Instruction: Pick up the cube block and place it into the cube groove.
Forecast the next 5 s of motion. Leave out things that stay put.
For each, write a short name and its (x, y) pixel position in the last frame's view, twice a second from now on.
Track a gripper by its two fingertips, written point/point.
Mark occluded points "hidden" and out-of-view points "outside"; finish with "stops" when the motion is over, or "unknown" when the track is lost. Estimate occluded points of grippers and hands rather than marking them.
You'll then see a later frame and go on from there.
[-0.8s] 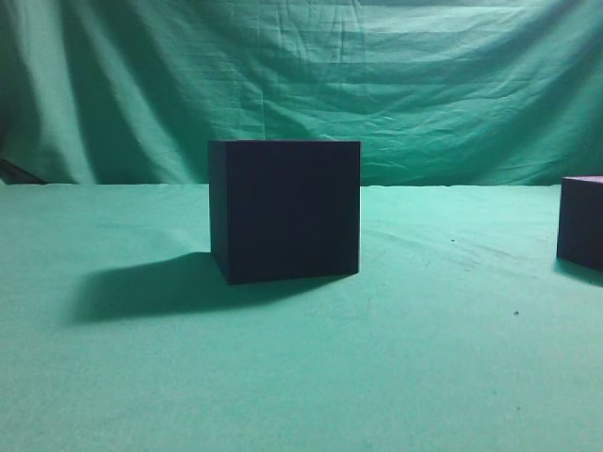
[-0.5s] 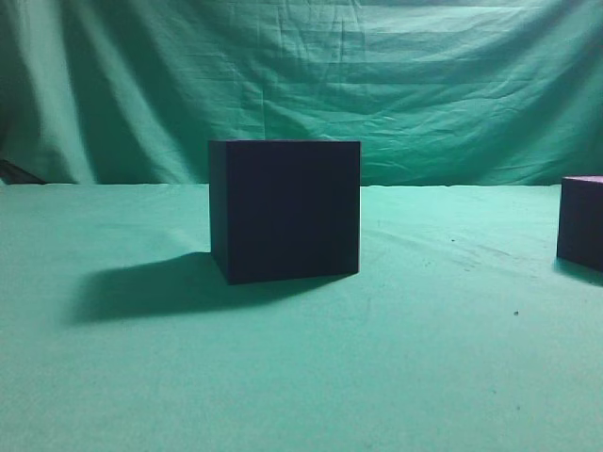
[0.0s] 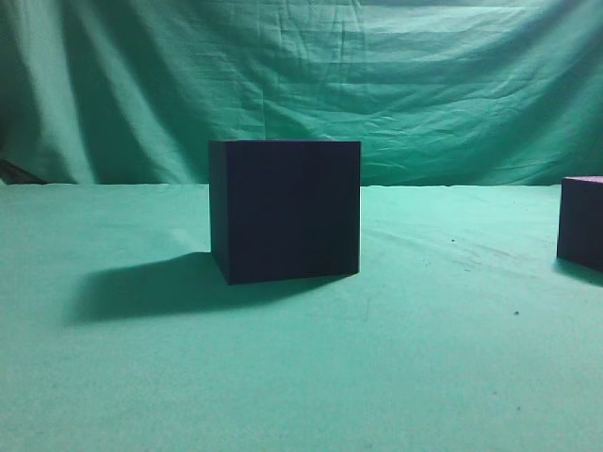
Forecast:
small purple cube block: (586, 223) (586, 223) (586, 223) (586, 223) (586, 223) (585, 212) (565, 120) (342, 24) (286, 90) (297, 105) (307, 121)
large dark box with cube groove: (285, 210) (285, 210) (285, 210) (285, 210) (285, 210) (285, 210) (285, 210) (285, 210) (285, 210) (294, 210) (302, 211)
robot gripper: outside outside outside outside outside (572, 183)/(601, 183) (542, 117)/(601, 114) outside (236, 73)/(338, 73) (249, 92)/(346, 89) (262, 111)/(354, 105)

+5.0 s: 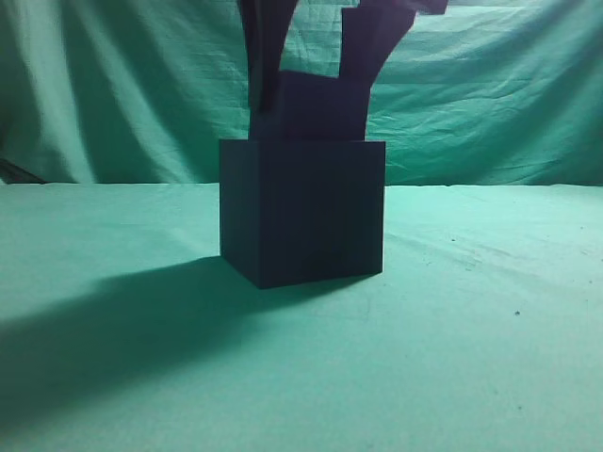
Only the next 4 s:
robot gripper: (262, 111)/(354, 105) (265, 58)/(340, 62) (267, 25)/(332, 36) outside outside outside outside outside outside

